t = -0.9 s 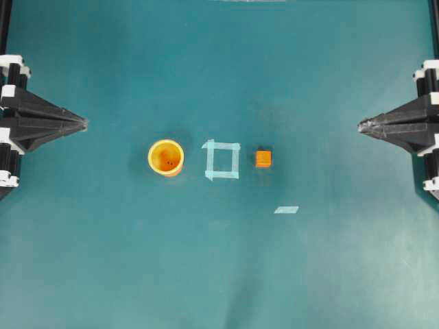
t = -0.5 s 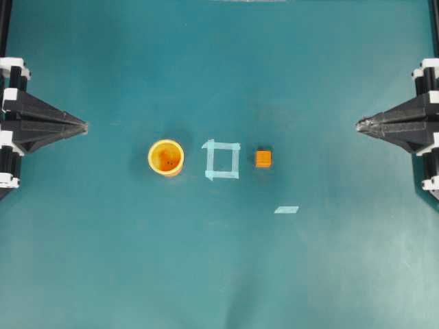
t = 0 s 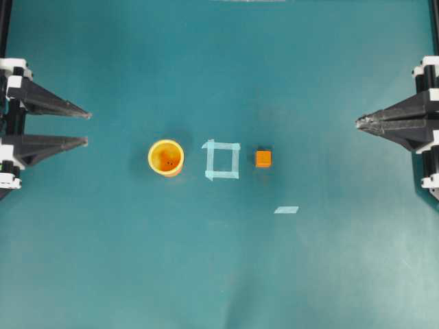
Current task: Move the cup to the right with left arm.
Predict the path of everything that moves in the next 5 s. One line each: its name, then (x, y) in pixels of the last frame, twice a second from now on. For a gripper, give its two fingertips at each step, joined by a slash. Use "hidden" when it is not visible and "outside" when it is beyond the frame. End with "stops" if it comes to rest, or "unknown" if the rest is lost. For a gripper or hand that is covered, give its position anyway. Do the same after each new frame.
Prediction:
orange cup: (166, 158) (166, 158) (166, 158) (166, 158) (170, 156) (175, 156) (194, 157) (216, 158) (241, 157) (278, 149) (309, 144)
robot's left gripper: (85, 108)/(82, 143) (116, 123)/(113, 164) (138, 131)/(135, 177) (151, 140)/(149, 182) (164, 135)/(164, 176) (186, 140)/(186, 178) (188, 138)/(188, 175) (210, 132)/(211, 171) (253, 142)/(253, 181) (288, 136)/(289, 176) (319, 129)/(321, 168)
robot's right gripper: (368, 134)/(366, 116) (365, 133)/(364, 116) (366, 132)/(365, 114) (368, 129)/(367, 112) (369, 129)/(368, 111) (369, 129)/(368, 111) (368, 129)/(367, 111) (369, 126)/(368, 108) stops

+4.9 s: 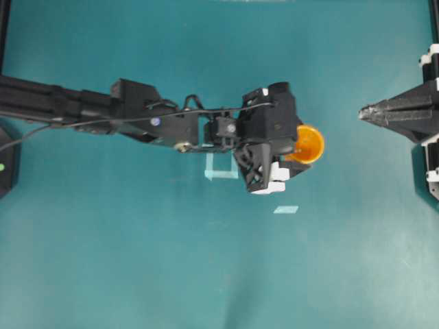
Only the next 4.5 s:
orange cup: (304, 144) (327, 145) (349, 145) (349, 146) (350, 146) (353, 146) (360, 147) stops
robot's left gripper: (313, 128)/(316, 168) (343, 128)/(345, 167) (356, 131)/(359, 166) (359, 130)/(362, 166) (360, 129)/(362, 165) (359, 131)/(362, 167) (368, 132)/(370, 168) stops

